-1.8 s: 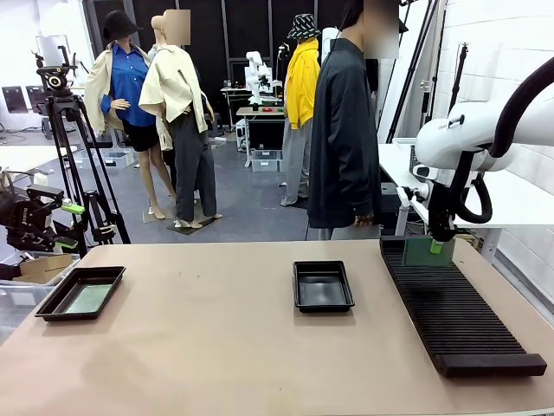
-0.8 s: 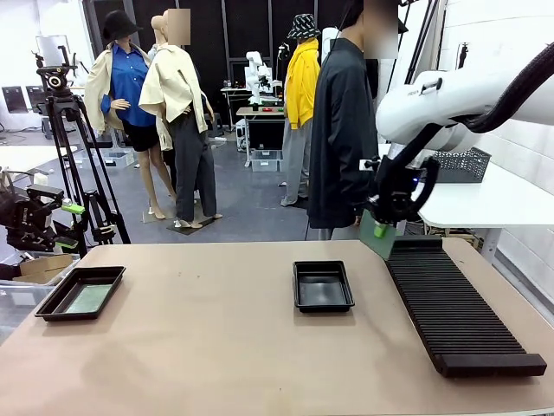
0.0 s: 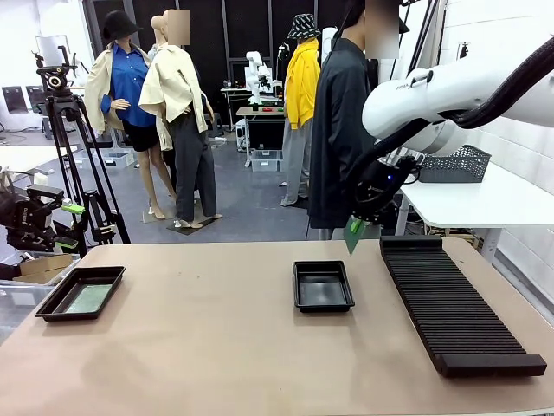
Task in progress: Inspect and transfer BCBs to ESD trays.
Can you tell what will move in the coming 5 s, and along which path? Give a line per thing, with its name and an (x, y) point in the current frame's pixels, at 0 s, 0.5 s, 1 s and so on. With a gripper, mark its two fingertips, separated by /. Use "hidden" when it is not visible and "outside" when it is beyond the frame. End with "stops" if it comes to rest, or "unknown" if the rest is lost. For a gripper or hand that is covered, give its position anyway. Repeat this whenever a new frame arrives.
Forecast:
green circuit board: (354, 231) (342, 245) (331, 258) (321, 268) (316, 275) (314, 282) (316, 287) (319, 291) stops
robot's right gripper: (354, 232)/(353, 232) (342, 250)/(341, 249) (330, 262)/(329, 262) (321, 269)/(320, 269) (315, 274)/(315, 274) (315, 280)/(312, 278) (331, 278)/(313, 268) (352, 271)/(321, 258) stops

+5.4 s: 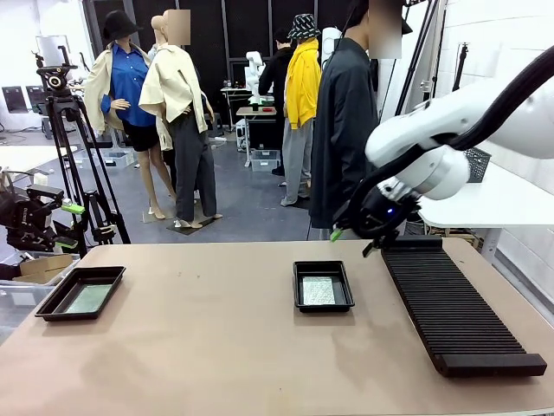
robot's left gripper: (81, 215)/(75, 246) (81, 215)/(75, 246) (81, 215)/(75, 246) (81, 215)/(75, 246) (99, 201)/(91, 232) (178, 183)/(158, 211) (251, 215)/(221, 235) (293, 242)/(257, 252) (316, 258)/(280, 263) (318, 271)/(284, 274) (316, 278)/(282, 281)
robot's right gripper: (363, 256)/(333, 241) (404, 240)/(382, 216) (450, 244)/(442, 212) (462, 249)/(461, 215) stops

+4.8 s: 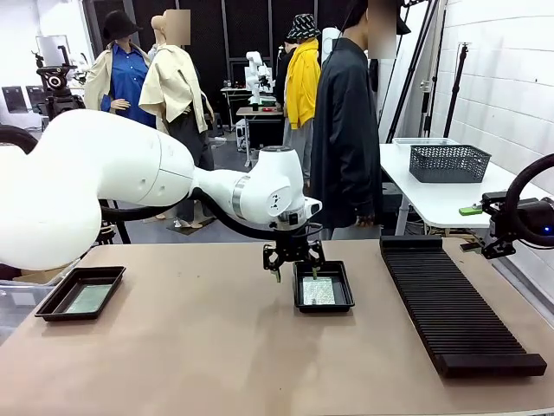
green circuit board: (319, 291) (319, 291) (318, 291) (317, 291) (316, 292) (314, 292) (286, 291) (259, 296) (222, 292) (195, 290) (177, 292)
black plastic tray: (323, 286) (323, 286) (322, 286) (320, 288) (320, 288) (318, 289) (287, 288) (258, 292) (222, 288) (191, 286) (172, 287)
robot's left gripper: (317, 276)/(283, 279) (315, 279)/(283, 281) (306, 281)/(290, 282) (298, 284)/(297, 284) (299, 284)/(298, 284) (296, 283)/(295, 284) (267, 282)/(266, 282) (238, 290)/(237, 290) (203, 285)/(202, 285) (172, 283)/(171, 283) (154, 284)/(153, 284)

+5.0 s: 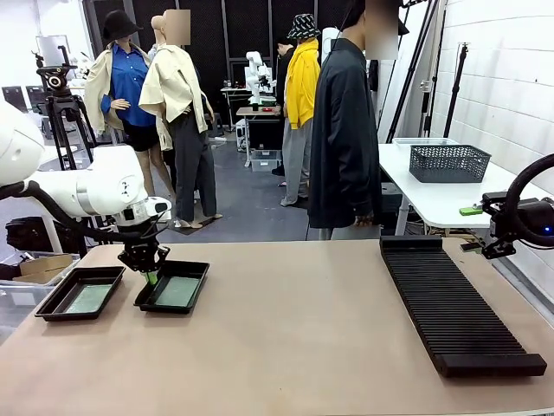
green circuit board: (177, 292) (169, 293) (165, 294) stops
black plastic tray: (172, 287) (163, 289) (159, 290) stops
robot's left gripper: (154, 284)/(153, 284) (143, 287)/(142, 287) (138, 287)/(137, 287) (142, 287)/(133, 287) (149, 276)/(124, 279) (155, 271)/(123, 275) (155, 272)/(123, 276) (155, 272)/(123, 276) (155, 272)/(123, 276) (142, 252)/(117, 267) (108, 212)/(101, 242)

